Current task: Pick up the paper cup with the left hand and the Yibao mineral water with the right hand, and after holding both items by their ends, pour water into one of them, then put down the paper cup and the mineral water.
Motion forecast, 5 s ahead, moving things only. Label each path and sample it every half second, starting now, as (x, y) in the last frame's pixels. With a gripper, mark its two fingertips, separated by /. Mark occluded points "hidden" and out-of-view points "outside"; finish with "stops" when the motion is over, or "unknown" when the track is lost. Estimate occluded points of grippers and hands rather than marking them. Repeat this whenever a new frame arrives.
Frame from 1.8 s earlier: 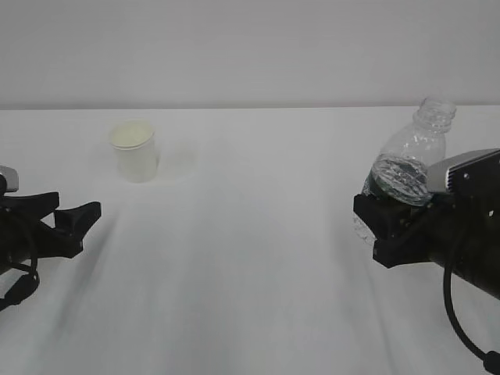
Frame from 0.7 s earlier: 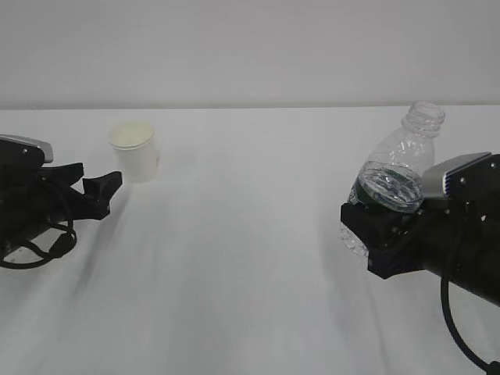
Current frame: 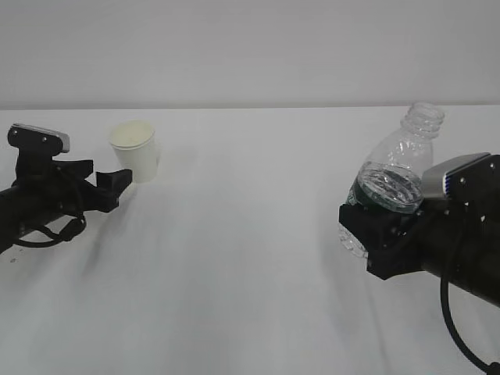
robot's left gripper: (95, 169)/(126, 176) (103, 174)/(132, 182) (102, 173)/(137, 182) (107, 173)/(141, 181) (112, 172)/(144, 180) (113, 172)/(144, 179) (115, 168)/(145, 175) (117, 160)/(148, 167) (129, 160)/(158, 167) stops

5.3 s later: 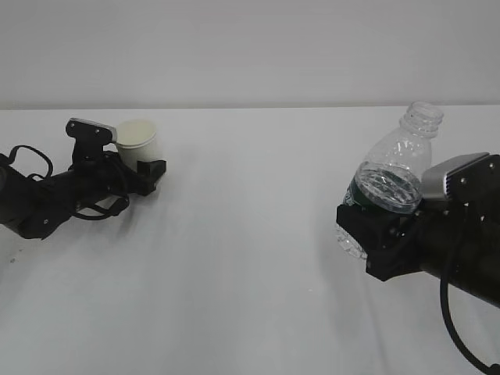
white paper cup: (140, 150) (138, 149) (140, 143) (144, 140) (151, 138) (158, 140) (158, 137) (158, 126) (179, 134) (228, 156) (252, 166)
clear water bottle with green label: (387, 183) (387, 183) (386, 184) (386, 184) (386, 184) (386, 184) (386, 185) (385, 186) (384, 183) (382, 172) (380, 171)
robot's left gripper: (132, 159)/(159, 166) (134, 159)/(158, 165) (135, 152)/(157, 158) (141, 144)/(162, 151) (152, 148)/(172, 157) (161, 144)/(177, 154) (170, 149)/(182, 161) (169, 137)/(179, 150) (192, 149)/(201, 164) (238, 171)/(245, 190) (263, 184)/(270, 205)
robot's right gripper: (342, 214)/(365, 202) (342, 214)/(365, 202) (342, 215)/(365, 204) (342, 215)/(365, 204) (342, 216)/(365, 204) (342, 216)/(365, 204) (342, 216)/(365, 204) (340, 218)/(364, 205) (339, 216)/(361, 204) (339, 204)/(362, 190) (339, 206)/(362, 193)

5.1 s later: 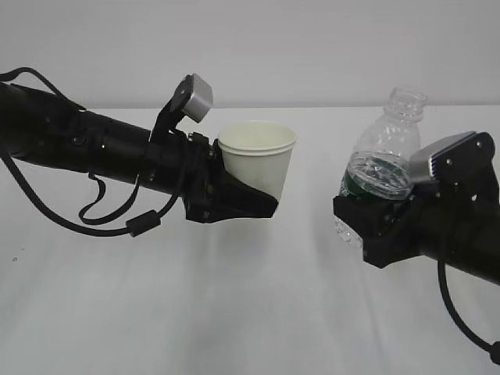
white paper cup: (255, 167) (256, 166) (257, 164) (257, 162) (258, 159) (258, 152) (258, 151) (259, 151) (259, 151) (259, 152) (260, 157)
clear water bottle with green label: (380, 171) (372, 154) (365, 138) (358, 123) (353, 110) (349, 105) (346, 98) (342, 97) (339, 98) (337, 100) (335, 101)
robot's left gripper: (263, 183)/(271, 204) (265, 183)/(272, 203) (266, 181)/(272, 203) (268, 174)/(274, 197) (268, 172)/(274, 196) (269, 165)/(276, 188) (269, 164)/(276, 188) (271, 163)/(277, 188) stops
robot's right gripper: (339, 206)/(362, 192) (336, 189)/(359, 174) (335, 174)/(357, 158) (333, 160)/(354, 141) (333, 150)/(353, 128) (333, 144)/(352, 121) (333, 137)/(350, 111) (332, 136)/(348, 109) (332, 140)/(345, 112) (332, 135)/(344, 106) (332, 136)/(344, 106)

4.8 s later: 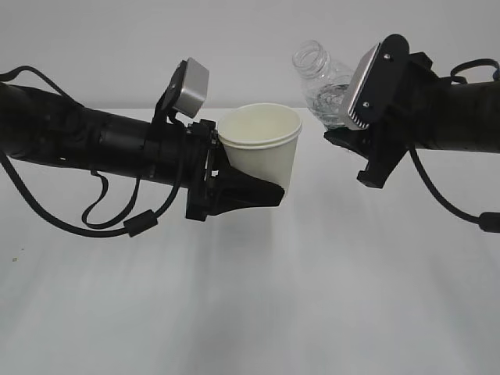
white paper cup: (259, 153) (260, 166) (261, 176) (261, 176) (261, 181) (261, 186) (261, 187) (260, 188) (271, 198) stops
clear water bottle with green label: (336, 101) (334, 102) (334, 102) (335, 105) (335, 108) (335, 109) (336, 112) (336, 115) (336, 117) (337, 119) (337, 121)
robot's left gripper: (273, 165)/(278, 190) (273, 178)/(278, 202) (274, 187)/(278, 211) (275, 187)/(279, 211) (275, 191)/(278, 216) (275, 198)/(276, 223) (275, 198)/(276, 224) (275, 200)/(275, 226) (285, 208)/(285, 235) stops
robot's right gripper: (332, 136)/(344, 106) (332, 136)/(344, 106) (332, 136)/(343, 106) (333, 137)/(342, 106) (335, 138)/(342, 106) (336, 138)/(342, 106) (336, 139)/(341, 106) (336, 138)/(339, 105) (335, 137)/(337, 104) stops

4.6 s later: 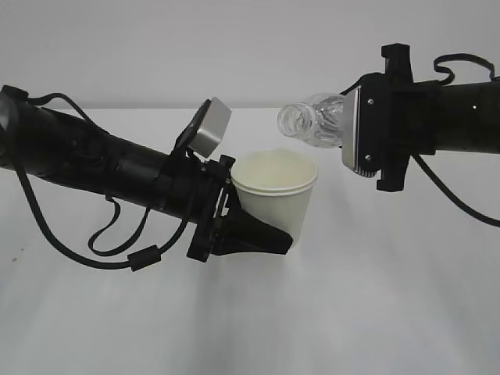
white paper cup: (273, 199) (272, 201) (272, 202) (272, 204) (272, 205) (272, 205) (272, 205) (272, 207) (271, 210) (270, 212) (277, 219)
robot's left gripper: (287, 210)/(286, 238) (287, 210)/(286, 238) (286, 213)/(285, 241) (286, 214)/(285, 242) (286, 215)/(284, 243) (286, 215)/(284, 243) (286, 215)/(284, 243) (285, 217)/(283, 245) (285, 219)/(283, 247) (284, 223)/(281, 252) (294, 232)/(291, 262)
robot's right gripper: (335, 137)/(335, 103) (335, 137)/(334, 103) (336, 136)/(333, 103) (336, 136)/(332, 103) (335, 129)/(331, 96) (331, 125)/(326, 92) (333, 121)/(327, 88) (331, 117)/(326, 84) (329, 115)/(323, 82) stops

